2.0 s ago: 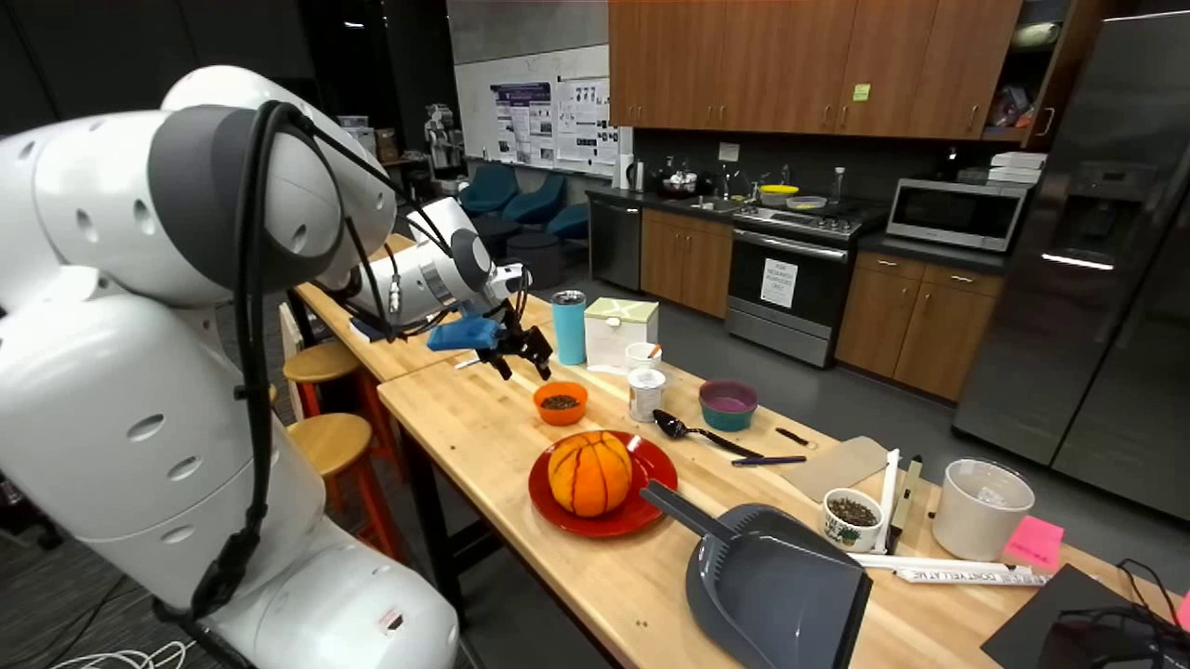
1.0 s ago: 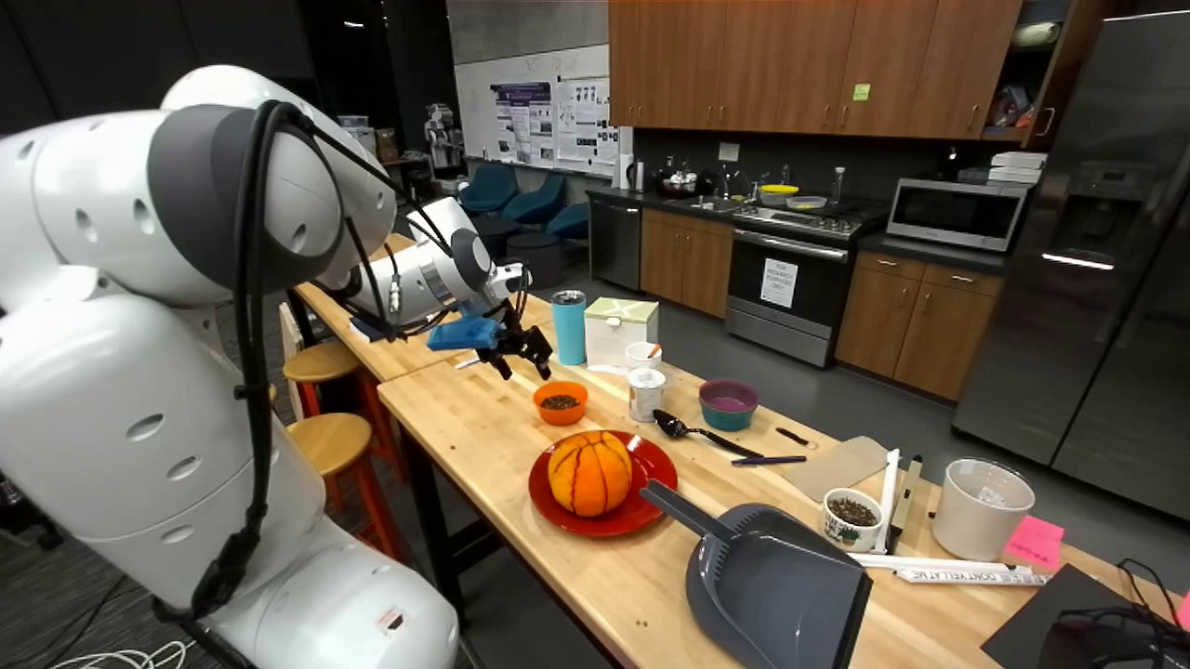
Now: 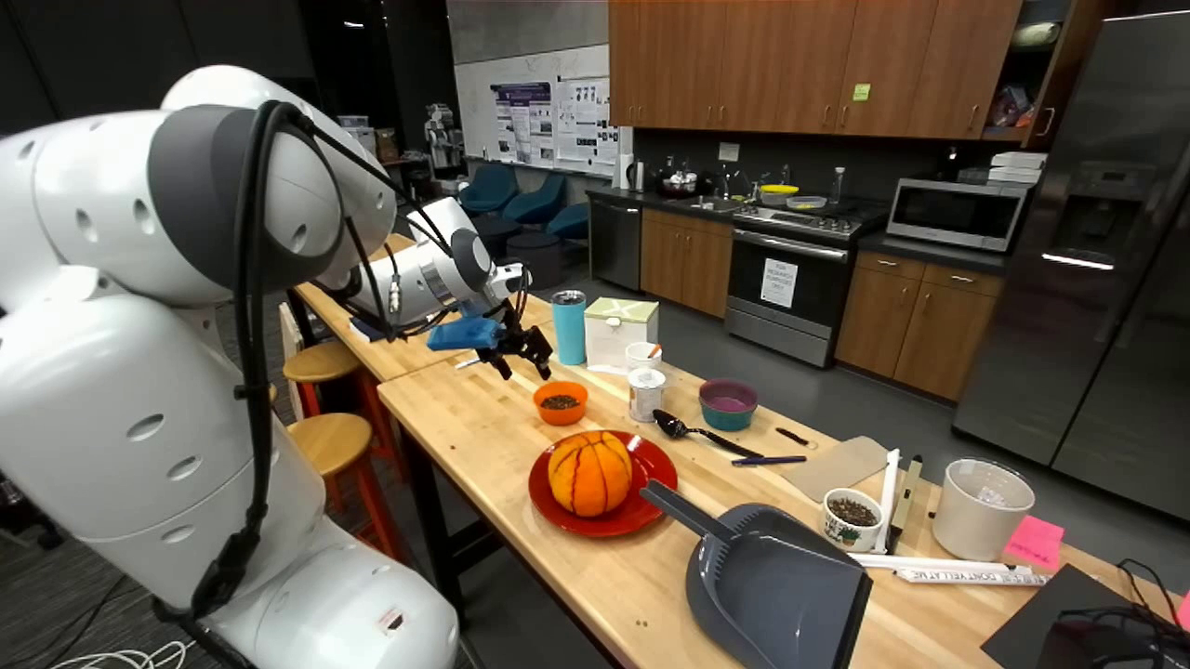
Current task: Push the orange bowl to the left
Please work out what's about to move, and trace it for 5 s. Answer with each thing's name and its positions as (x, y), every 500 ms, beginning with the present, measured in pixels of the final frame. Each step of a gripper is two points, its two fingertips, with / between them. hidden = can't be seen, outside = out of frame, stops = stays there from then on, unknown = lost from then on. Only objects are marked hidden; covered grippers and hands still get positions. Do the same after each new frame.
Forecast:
gripper: (547, 378)/(511, 378) (547, 378)/(511, 378) (547, 378)/(511, 378) (547, 378)/(511, 378) (546, 378)/(510, 378) (546, 378)/(510, 379) (546, 379)/(510, 379) (543, 381)/(507, 381) (519, 400)/(483, 402) (527, 465)/(493, 457) (524, 475)/(494, 459)

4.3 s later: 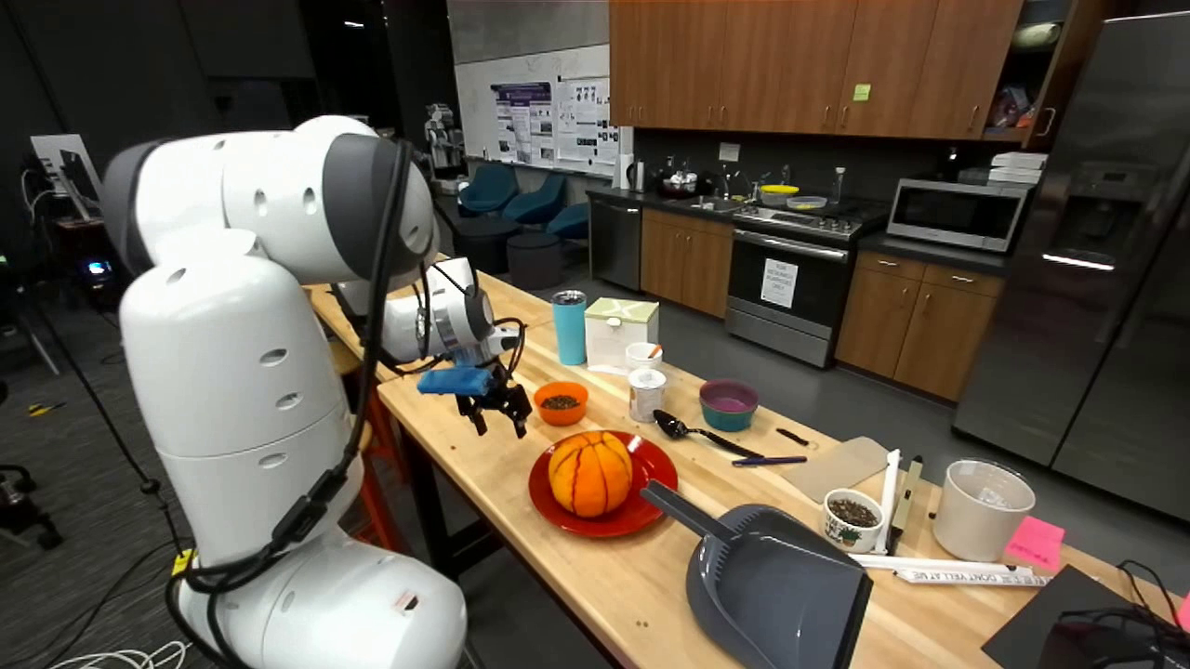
orange plush pumpkin: (589, 474) (589, 474) (589, 474) (589, 474) (589, 474) (589, 470) (589, 465) (595, 466) (595, 466) (598, 466) (611, 461)
gripper: (521, 435)/(485, 433) (526, 473)/(495, 459) (526, 474)/(497, 457) (524, 454)/(494, 438) (530, 461)/(501, 447) (538, 496)/(511, 478) (546, 502)/(521, 480) (550, 496)/(525, 472) (545, 470)/(515, 449) (553, 474)/(524, 453) (579, 488)/(553, 463)

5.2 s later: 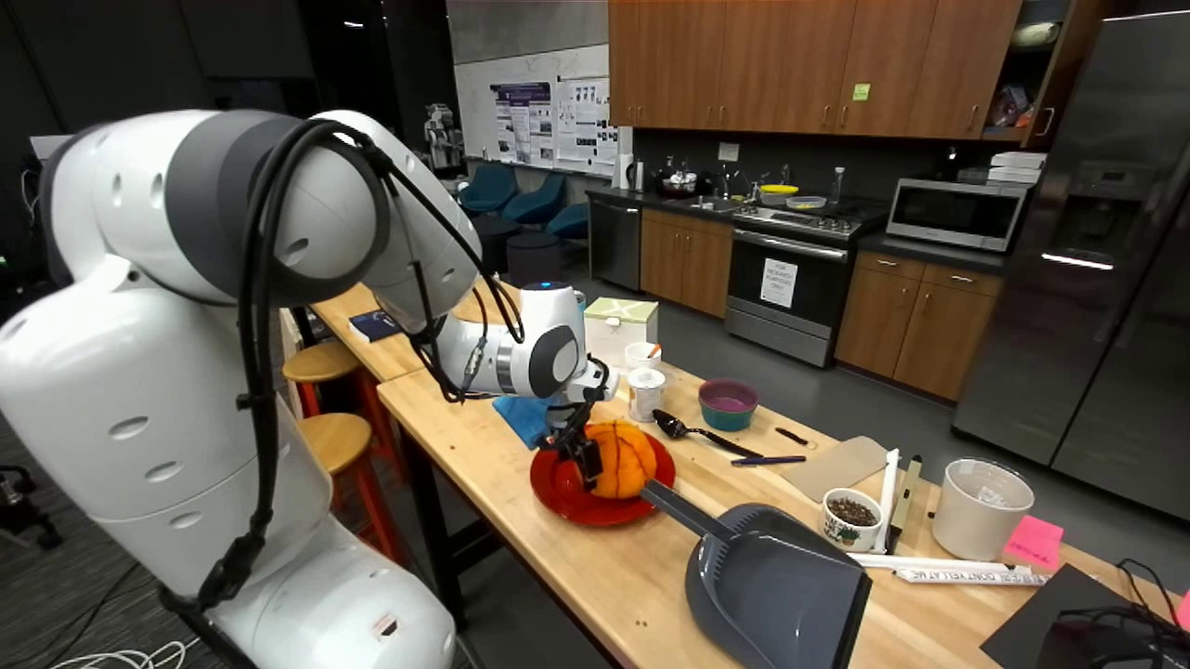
red plate: (602, 474) (602, 474) (604, 474) (612, 472) (619, 470) (625, 470) (629, 480) (629, 482) (625, 478) (626, 471) (631, 467)
orange plush pumpkin: (615, 459) (627, 453) (632, 450) (634, 444) (636, 439) (640, 436) (649, 444) (652, 450) (649, 455) (651, 452) (663, 447)
gripper: (590, 489)/(566, 463) (613, 474)/(593, 447) (616, 466)/(596, 440) (574, 473)/(553, 451) (579, 475)/(559, 454) (605, 478)/(587, 455) (617, 473)/(600, 449) (603, 471)/(587, 447) (608, 463)/(595, 437) (611, 455)/(602, 425) (622, 449)/(612, 418)

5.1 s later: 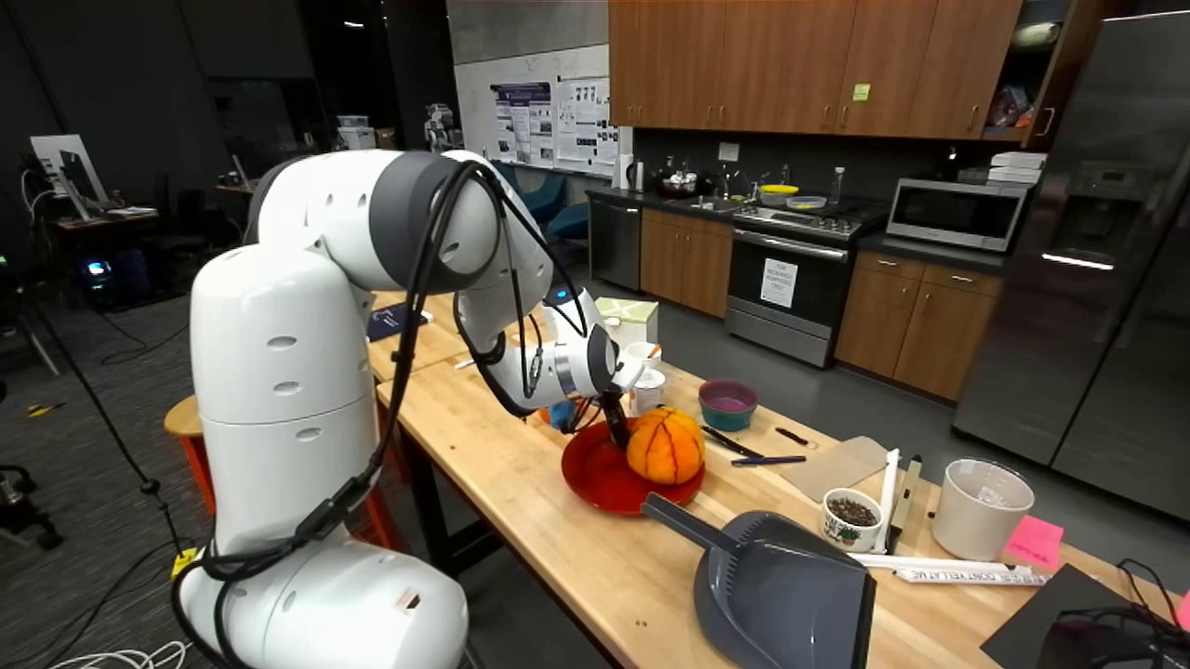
orange bowl: (560, 401) (560, 401) (560, 401) (560, 401) (560, 401) (559, 401) (555, 401) (536, 391) (528, 386) (521, 383) (516, 381)
gripper: (629, 448)/(619, 417) (636, 442)/(626, 411) (620, 436)/(610, 404) (603, 424)/(592, 393) (604, 405)/(591, 375) (599, 408)/(586, 379) (587, 405)/(574, 377) (543, 407)/(527, 380) (550, 396)/(532, 371) (541, 389)/(520, 367) (536, 389)/(512, 369)

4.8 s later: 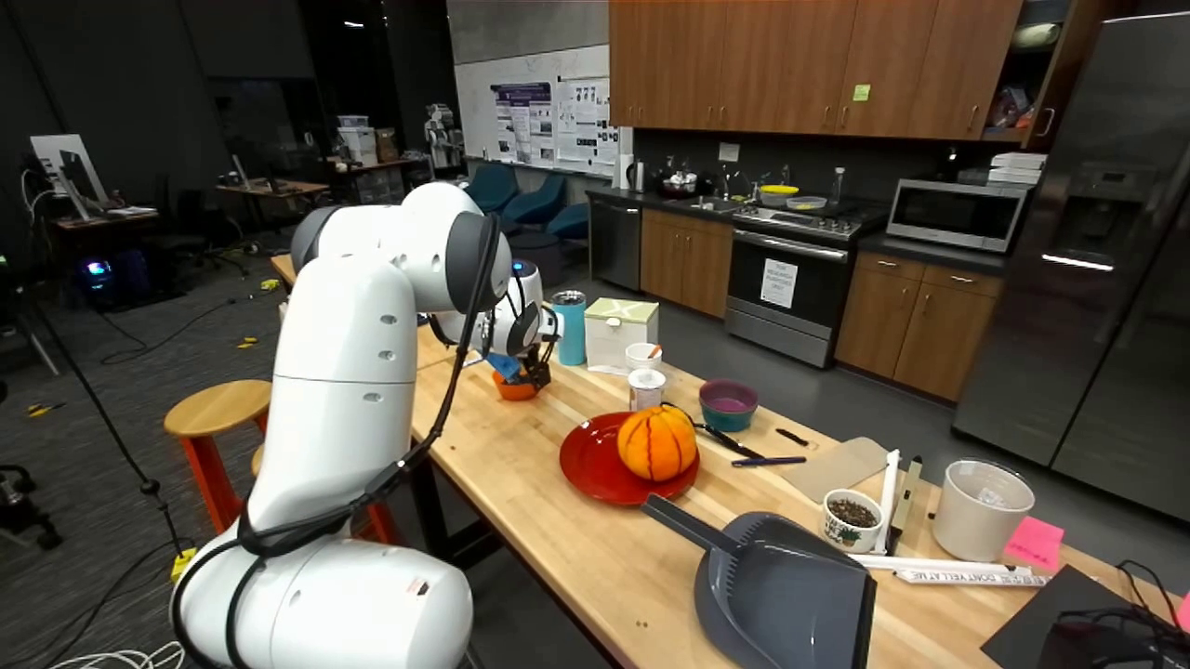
gripper: (537, 389)/(515, 368) (533, 390)/(508, 370) (542, 389)/(517, 371) (546, 387)/(521, 369) (567, 371)/(543, 354) (577, 393)/(560, 375) (573, 405)/(563, 387) (588, 415)/(580, 395) (598, 442)/(592, 419) (618, 441)/(610, 418) (628, 424)/(619, 402)

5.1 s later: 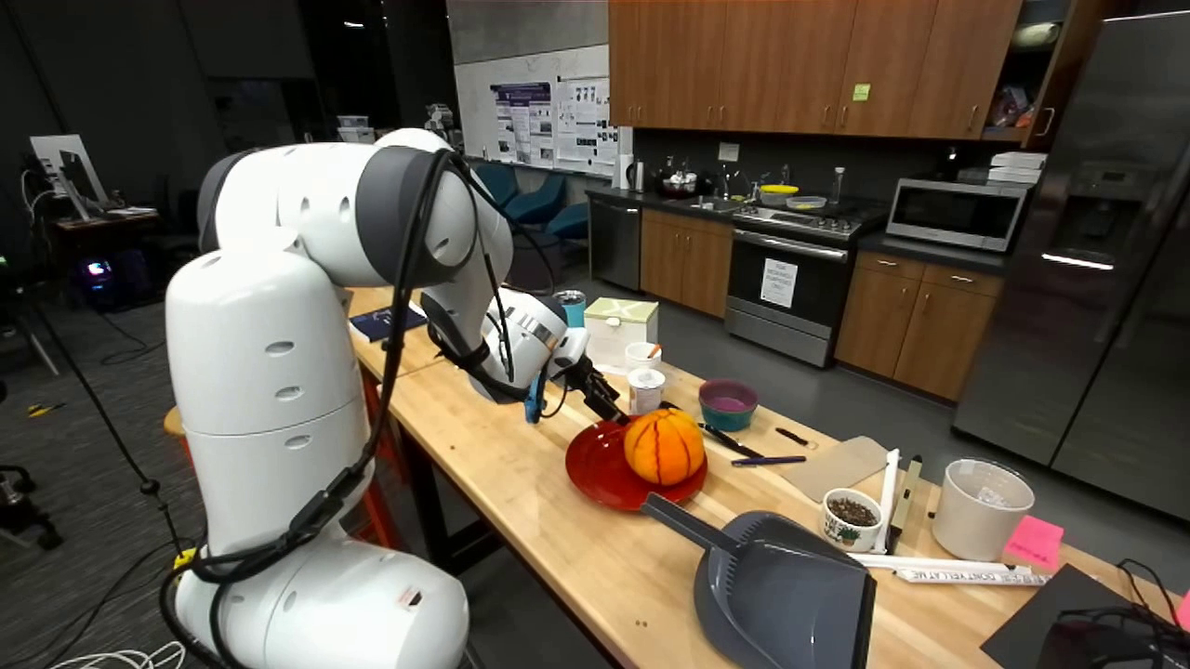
orange plush pumpkin: (664, 448) (664, 448) (664, 448) (664, 448) (662, 444) (653, 418) (656, 438) stops
gripper: (627, 421)/(618, 399) (630, 412)/(617, 392) (635, 419)/(623, 398) (633, 421)/(623, 399) (618, 418)/(606, 396) (597, 420)/(584, 397) (603, 420)/(592, 396) (607, 420)/(599, 395) (608, 421)/(600, 397) (615, 421)/(612, 397) (618, 428)/(614, 404)

